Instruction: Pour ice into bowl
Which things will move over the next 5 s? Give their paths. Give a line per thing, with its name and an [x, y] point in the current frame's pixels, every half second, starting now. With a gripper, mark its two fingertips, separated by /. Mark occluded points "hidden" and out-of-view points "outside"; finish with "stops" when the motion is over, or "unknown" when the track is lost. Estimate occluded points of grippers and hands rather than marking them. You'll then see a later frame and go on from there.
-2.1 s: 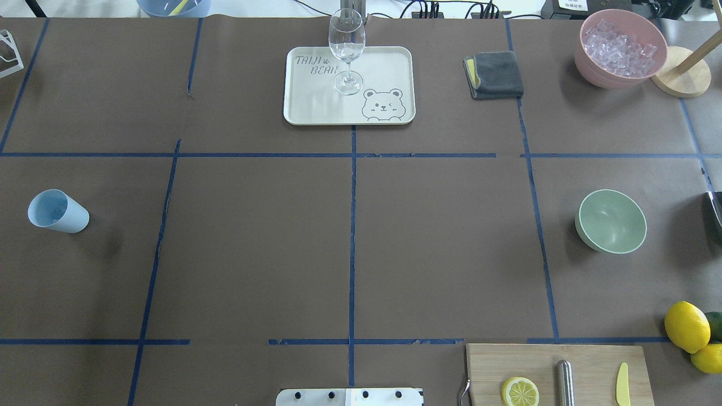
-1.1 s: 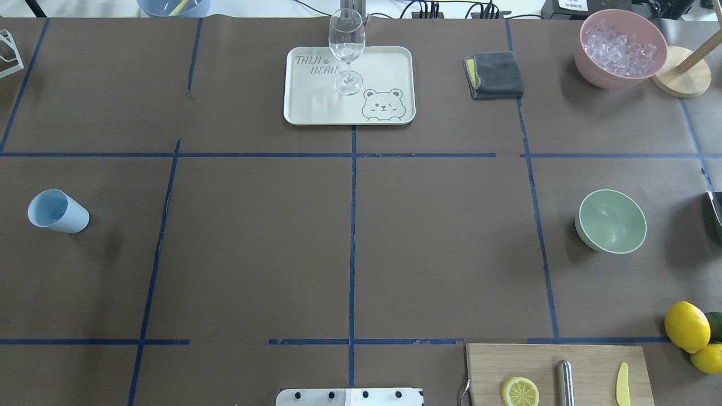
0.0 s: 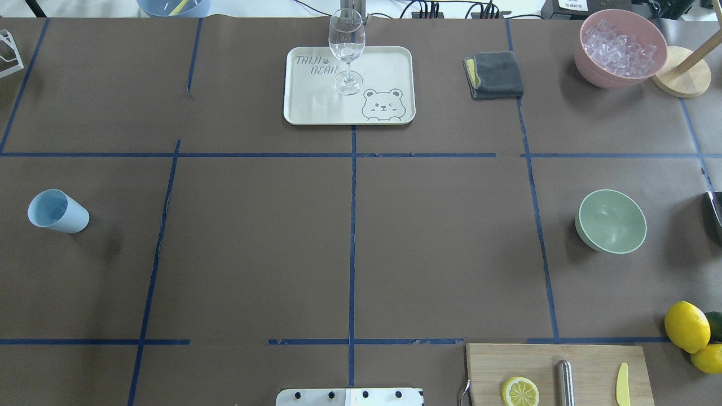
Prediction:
green bowl: [610, 221] [610, 221] [610, 221] [610, 221] [610, 221] [557, 208] [497, 194] [427, 193] [348, 208] [345, 214] [343, 220]
robot's right gripper: outside [678, 192]/[717, 182] [622, 214]/[661, 206] [628, 221]/[655, 217] [628, 224]/[646, 220] [621, 219]/[622, 219] [549, 191]/[551, 191] [439, 198]/[441, 198] [379, 212]/[381, 213] [372, 224]/[374, 225] [370, 204]/[389, 207]

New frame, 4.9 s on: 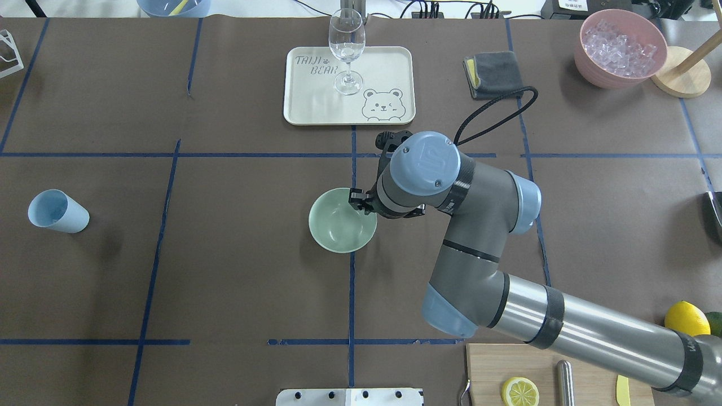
robot's left gripper: outside outside outside outside outside outside outside outside/[22, 155] outside/[29, 173] [10, 181]/[53, 189] [16, 198]/[59, 203]
robot's right gripper: [368, 211]/[385, 213] [428, 142]/[474, 145] [610, 115]/[654, 105] outside outside outside stops

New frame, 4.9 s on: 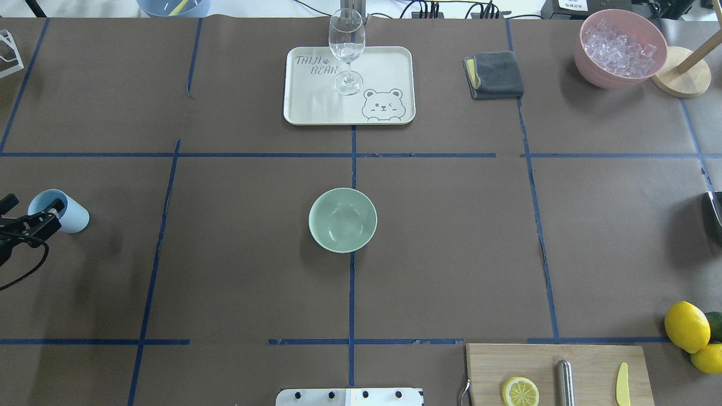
light blue cup: [59, 211] [59, 211] [58, 211] [58, 211] [59, 211] [59, 211] [59, 211] [59, 210] [58, 207] [58, 201] [75, 180]
robot's left gripper: [17, 197]/[60, 202] [16, 204]/[60, 208] [19, 210]/[63, 214] [31, 214]/[74, 218] [44, 217]/[86, 221] [56, 218]/[97, 223] [50, 217]/[91, 220] [44, 211]/[86, 214] [54, 207]/[86, 209] [55, 199]/[87, 205] [69, 172]/[101, 186]

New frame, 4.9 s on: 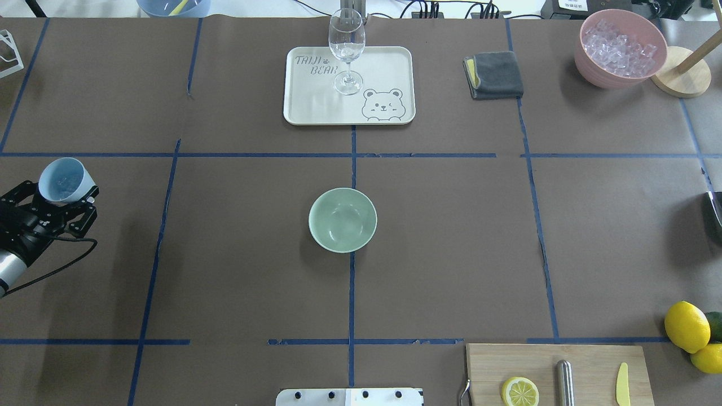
light blue cup: [67, 182] [127, 167] [195, 150] [264, 147] [297, 162] [309, 178] [306, 182] stops
clear ice cubes: [73, 186] [129, 170] [194, 153] [261, 148] [293, 163] [306, 179] hidden hidden hidden [341, 224] [343, 225]
robot's left gripper: [65, 175]/[97, 188] [123, 155]/[153, 175] [190, 137]/[217, 159] [254, 131]/[277, 156] [291, 141]/[304, 169] [301, 156]/[306, 183] [299, 157]/[298, 182] [311, 164]/[301, 184] [314, 163]/[300, 181] stops

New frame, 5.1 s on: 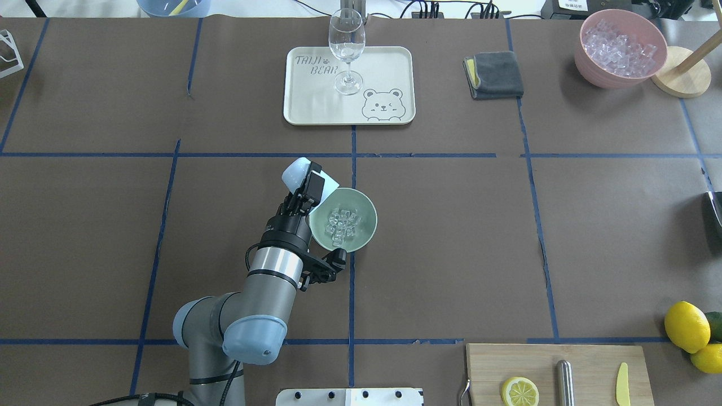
light blue cup: [309, 184] [316, 171] [294, 167] [269, 164] [197, 169] [124, 177] [52, 187] [38, 186] [33, 186] [40, 188] [49, 188]
robot's left gripper: [317, 164]/[301, 181] [317, 147]/[310, 168] [305, 134]/[314, 163] [260, 146]/[283, 173] [194, 164]/[223, 181] [108, 170]/[140, 181] [52, 187]/[82, 193] [38, 187]/[68, 192] [33, 187]/[63, 191] [39, 188]/[69, 191] [49, 189]/[79, 192]

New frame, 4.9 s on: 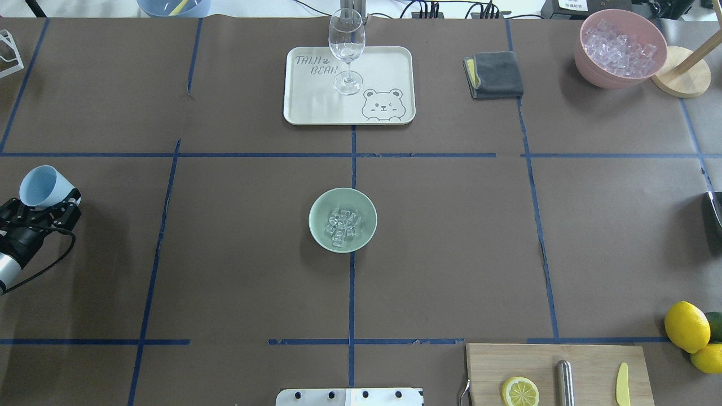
light blue cup: [49, 187] [54, 194] [59, 201] stops
robot's left gripper: [47, 189]/[78, 192] [55, 195]/[84, 199] [52, 199]/[90, 204] [40, 190]/[81, 194] [21, 177]/[64, 181] [24, 160]/[67, 176] outside/[37, 140] outside outside outside outside
robot's right gripper: outside outside outside outside outside outside outside outside outside outside [718, 148]/outside

